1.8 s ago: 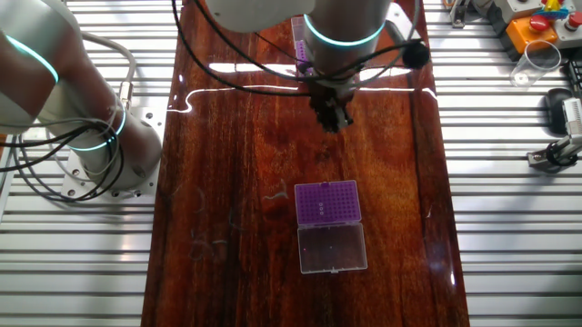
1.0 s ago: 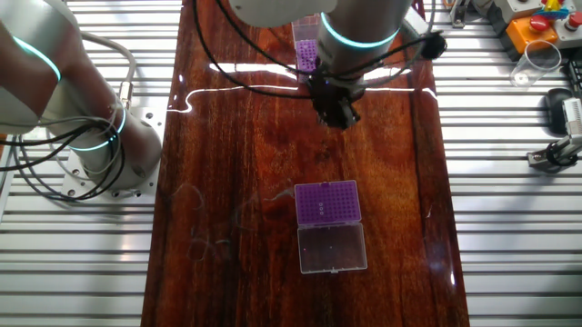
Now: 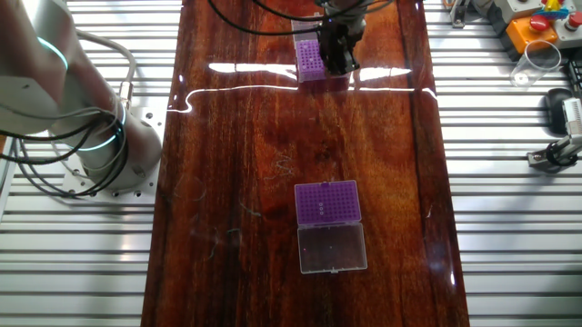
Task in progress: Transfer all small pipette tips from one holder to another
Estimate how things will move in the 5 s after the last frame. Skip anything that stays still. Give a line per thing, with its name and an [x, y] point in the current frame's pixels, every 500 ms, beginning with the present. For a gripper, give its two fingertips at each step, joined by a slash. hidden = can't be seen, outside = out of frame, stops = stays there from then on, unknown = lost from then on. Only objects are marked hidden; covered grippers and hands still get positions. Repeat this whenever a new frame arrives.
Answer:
gripper: [330, 75]/[330, 75] [316, 69]/[320, 73] [302, 64]/[307, 70] [304, 65]/[309, 71] [303, 64]/[308, 70] [303, 64]/[307, 70] [304, 67]/[304, 68] [304, 68]/[305, 69] [303, 66]/[307, 72] [305, 67]/[306, 68] [305, 56]/[305, 57]

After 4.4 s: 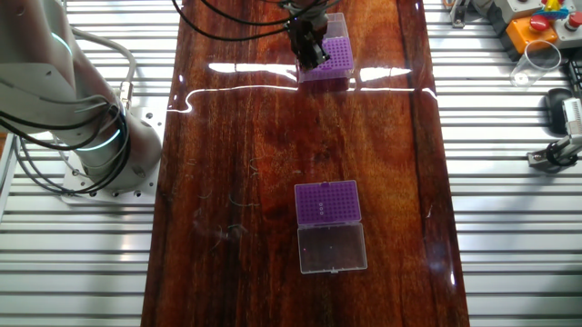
small clear pipette tip: [307, 67] [308, 62] [309, 56] [311, 69] [313, 82] [311, 83] [312, 93] [316, 123] [318, 145] [318, 146] [324, 193]
gripper: [304, 67]/[305, 69] [305, 60]/[305, 61] [308, 55]/[309, 56] [312, 82]/[313, 83] [312, 83]/[313, 84] [311, 83]/[311, 84] [312, 95]/[312, 96] [319, 135]/[320, 136] [319, 143]/[320, 144] [320, 159]/[321, 160] [328, 190]/[329, 191]

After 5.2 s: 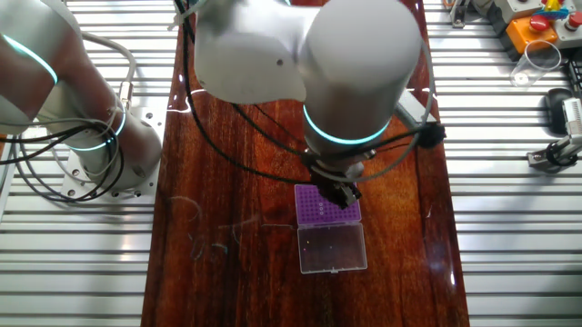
gripper: [326, 192]/[327, 193] [326, 195]/[327, 196] [324, 195]/[325, 196] [323, 195]/[324, 197] [323, 196]/[323, 197] [322, 197]/[323, 199] [321, 197]/[323, 200] [319, 185]/[330, 200] [326, 139]/[335, 154] [328, 127]/[332, 133] [330, 130]/[330, 130]

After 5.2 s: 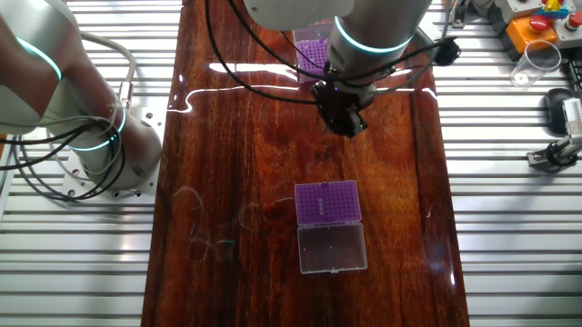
gripper: [330, 129]/[330, 129] [328, 98]/[328, 98] [330, 78]/[330, 78] [331, 77]/[331, 77] [317, 63]/[322, 69] [308, 57]/[313, 63] [309, 57]/[313, 63] stops

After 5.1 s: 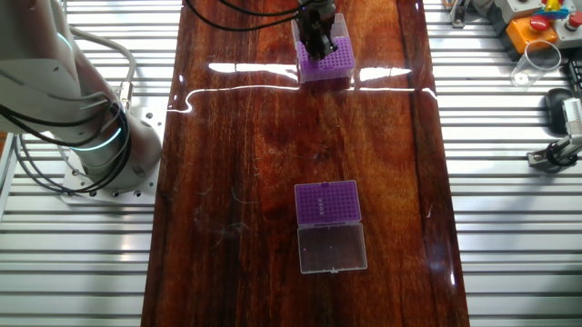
small clear pipette tip: [314, 59] [314, 49] [314, 63] [313, 89] [314, 100] [314, 111] [317, 121] [322, 134] [326, 142] hidden hidden
gripper: [313, 59]/[313, 60] [312, 48]/[313, 49] [313, 66]/[313, 67] [311, 91]/[312, 92] [313, 91]/[313, 92] [313, 95]/[313, 97] [323, 132]/[323, 133] [324, 135]/[325, 136] [327, 146]/[328, 147] [343, 188]/[343, 189] [339, 201]/[340, 202]

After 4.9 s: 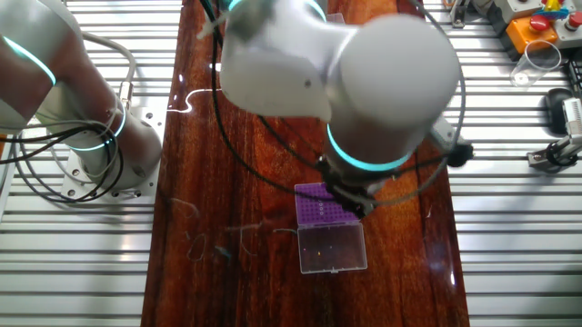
gripper: [339, 198]/[340, 199] [337, 206]/[338, 207] [337, 206]/[338, 207] [335, 207]/[336, 208] [333, 209]/[334, 210] [332, 209]/[333, 210] [332, 209]/[334, 211] [332, 199]/[339, 207] [336, 152]/[342, 160] [337, 125]/[342, 133] [339, 129]/[339, 129]

